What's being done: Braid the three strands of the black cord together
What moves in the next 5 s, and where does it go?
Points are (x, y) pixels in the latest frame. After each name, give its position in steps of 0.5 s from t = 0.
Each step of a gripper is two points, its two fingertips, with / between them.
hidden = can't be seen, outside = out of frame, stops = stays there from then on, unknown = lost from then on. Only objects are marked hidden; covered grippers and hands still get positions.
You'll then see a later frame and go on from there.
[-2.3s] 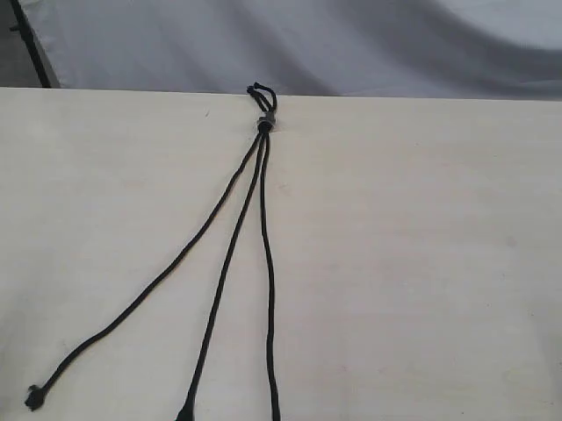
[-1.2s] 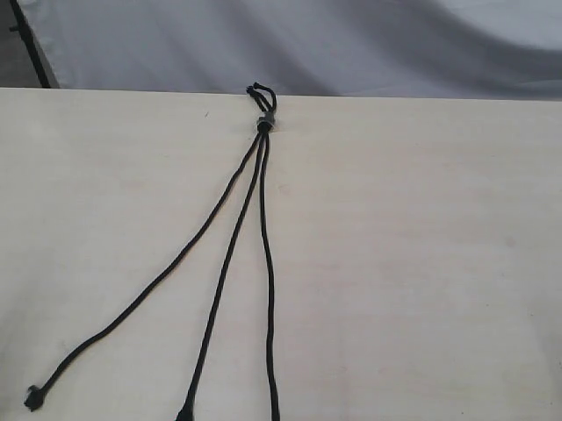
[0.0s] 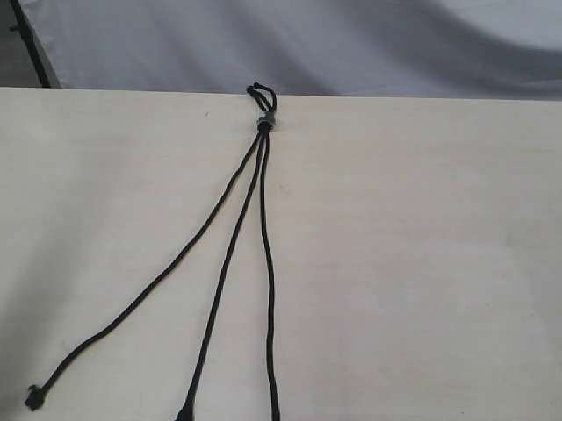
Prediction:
black three-strand cord: (220, 261) (220, 261) (220, 261) (220, 261) (228, 259) (244, 249) (262, 237) (262, 244) (263, 244) (263, 244) (256, 246)
left gripper: outside outside (18, 230)/(51, 226) (18, 230)/(51, 226) (18, 230)/(51, 226) (18, 230)/(51, 226) (18, 230)/(51, 226) (18, 230)/(51, 226) (124, 249)/(161, 253) (239, 296)/(272, 310) (246, 299)/(264, 308)
right gripper: outside outside (184, 335)/(225, 318) (195, 339)/(229, 321) (228, 311)/(241, 305) (324, 264)/(332, 262) (436, 216)/(443, 213) (425, 259)/(433, 256) (416, 247)/(450, 241) (450, 165)/(479, 158) (450, 161)/(479, 155)

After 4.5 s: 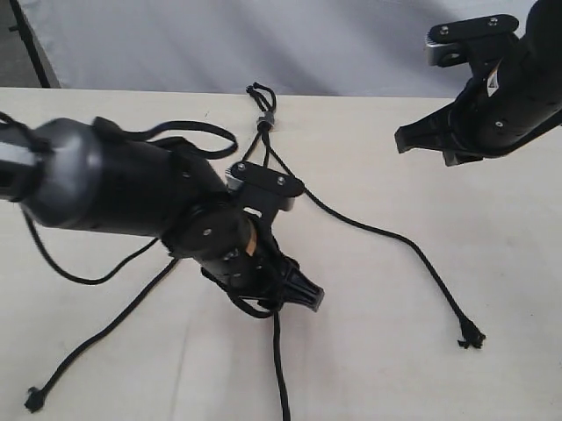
black three-strand cord: (263, 244) (256, 246) (243, 243) (218, 223) (214, 233) (214, 236) (214, 236) (214, 236) (214, 236) (241, 239) (261, 224)
left gripper: (239, 296)/(272, 310) (246, 299)/(264, 308) (221, 274)/(228, 277) (77, 168)/(85, 169) (76, 218)/(84, 219) (84, 232)/(100, 235) (24, 165)/(34, 167) (0, 140)/(6, 141) stops
right gripper: (450, 165)/(479, 158) (450, 161)/(479, 155) (449, 157)/(479, 153) (447, 153)/(477, 149) (436, 164)/(467, 160) (430, 165)/(462, 160) (309, 212)/(340, 206) (222, 246)/(258, 235) (158, 273)/(202, 255) (178, 275)/(186, 272) (267, 191)/(275, 188)

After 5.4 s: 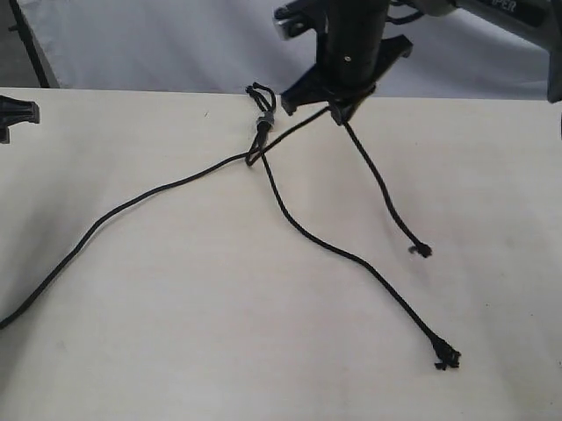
black three-strand cord: (278, 212) (290, 228) (258, 249) (245, 254) (263, 245) (277, 248) (278, 249) (280, 249) (281, 249) (278, 248) (274, 247)
left gripper: (0, 142)/(6, 143) (0, 142)/(6, 143) (0, 141)/(8, 141) (0, 140)/(10, 140) (0, 140)/(10, 140) (52, 163)/(66, 166) (180, 218)/(207, 230) (260, 268)/(285, 280) (307, 314)/(321, 320) (311, 313)/(319, 318) (309, 319)/(317, 323)
right gripper: (338, 124)/(346, 121) (398, 208)/(406, 206) (313, 259)/(323, 260) (299, 254)/(309, 255) (373, 210)/(381, 207) (406, 205)/(417, 205) (423, 156)/(442, 162) (435, 135)/(455, 144) (443, 131)/(462, 144) stops

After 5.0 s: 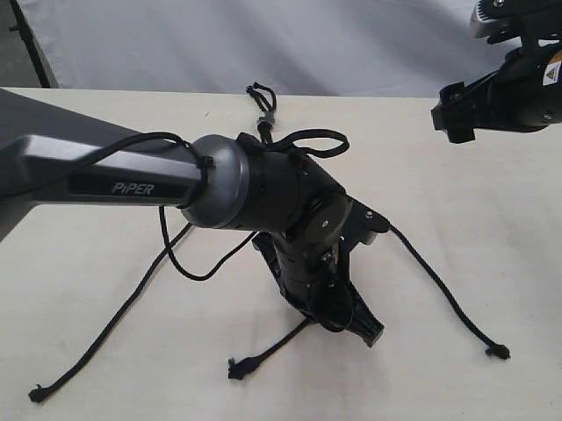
black three-strand cord: (274, 247) (263, 243) (252, 239) (241, 235) (258, 239) (276, 244) (273, 246) (272, 246) (272, 246) (279, 241) (293, 233)
left gripper: (309, 319)/(317, 323) (250, 294)/(258, 297) (190, 269)/(199, 272) (131, 244)/(140, 246) (151, 239)/(160, 242) (171, 234)/(179, 237) (148, 253)/(166, 258) (91, 200)/(115, 206) (77, 186)/(102, 193) (77, 188)/(101, 195) (76, 191)/(100, 198)
right gripper: (440, 130)/(460, 142) (440, 130)/(460, 142) (440, 130)/(460, 142) (440, 130)/(460, 142) (440, 129)/(460, 142) (440, 129)/(459, 141) (415, 135)/(434, 148) (296, 275)/(313, 271) (266, 309)/(278, 303) (286, 273)/(295, 269) (337, 219)/(348, 216)

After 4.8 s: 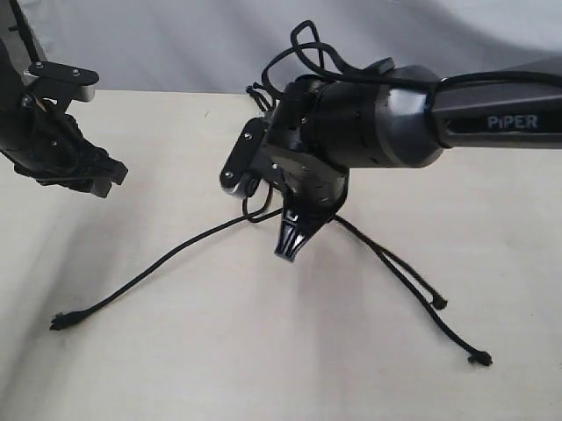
black three-strand cord: (288, 233) (300, 233) (281, 244) (262, 254) (257, 258) (261, 259) (263, 260) (263, 260) (259, 260) (247, 250) (243, 249)
left gripper: (76, 190)/(100, 197) (76, 191)/(100, 199) (76, 192)/(100, 199) (76, 192)/(100, 200) (80, 194)/(105, 202) (87, 196)/(112, 205) (122, 215)/(145, 224) (237, 284)/(250, 293) (234, 301)/(243, 304) (206, 249)/(214, 253) (191, 250)/(201, 254)
right gripper: (318, 219)/(328, 216) (365, 219)/(378, 216) (341, 229)/(355, 223) (317, 239)/(332, 231) (312, 239)/(330, 233) (320, 233)/(342, 230) (339, 215)/(366, 216) (393, 159)/(426, 164) (409, 148)/(440, 154) stops

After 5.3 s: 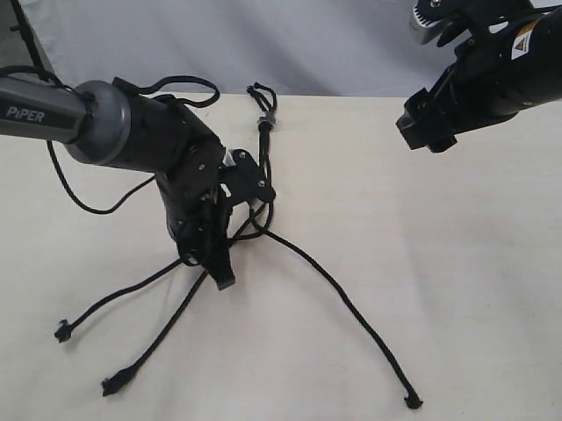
black three-strand cord: (242, 251) (253, 268) (246, 270) (246, 270) (246, 270) (246, 270) (248, 270) (252, 264) (241, 267) (225, 273) (232, 265)
left gripper: (185, 261)/(197, 265) (218, 296)/(235, 305) (186, 280)/(197, 283) (132, 204)/(149, 209) (77, 128)/(102, 135) (42, 111)/(72, 114) stops
right gripper: (410, 145)/(440, 152) (410, 145)/(440, 152) (410, 145)/(440, 152) (363, 172)/(393, 180) (316, 199)/(347, 209) (209, 335)/(237, 354) (251, 340)/(261, 340) (287, 294)/(298, 293) (283, 294)/(293, 289) (267, 314)/(277, 306) (302, 282)/(313, 275)

